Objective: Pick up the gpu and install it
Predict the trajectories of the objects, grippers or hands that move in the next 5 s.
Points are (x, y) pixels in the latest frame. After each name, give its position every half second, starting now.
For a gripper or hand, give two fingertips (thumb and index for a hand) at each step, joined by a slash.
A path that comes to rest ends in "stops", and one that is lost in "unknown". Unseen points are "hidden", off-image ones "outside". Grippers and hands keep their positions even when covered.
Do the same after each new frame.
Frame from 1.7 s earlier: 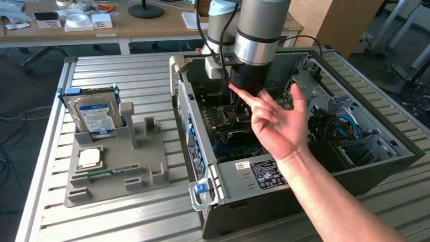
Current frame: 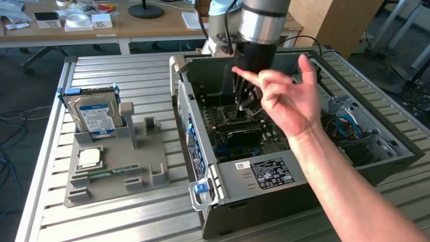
human hand: (302, 56)/(233, 69) (282, 68)/(246, 69) (262, 80)/(259, 69) (241, 91)/(271, 70) (244, 73)/(267, 71) (246, 70)/(267, 71) (247, 67)/(267, 69) (248, 63)/(268, 65) (250, 53)/(270, 55) (251, 49)/(272, 51) (252, 48)/(272, 50)
gripper: (239, 118)/(240, 118) (241, 113)/(241, 113) (241, 113)/(241, 113) (240, 114)/(241, 114) (240, 114)/(240, 114) (240, 114)/(240, 114) (241, 112)/(241, 112) (242, 107)/(242, 107) (246, 91)/(246, 91) stops

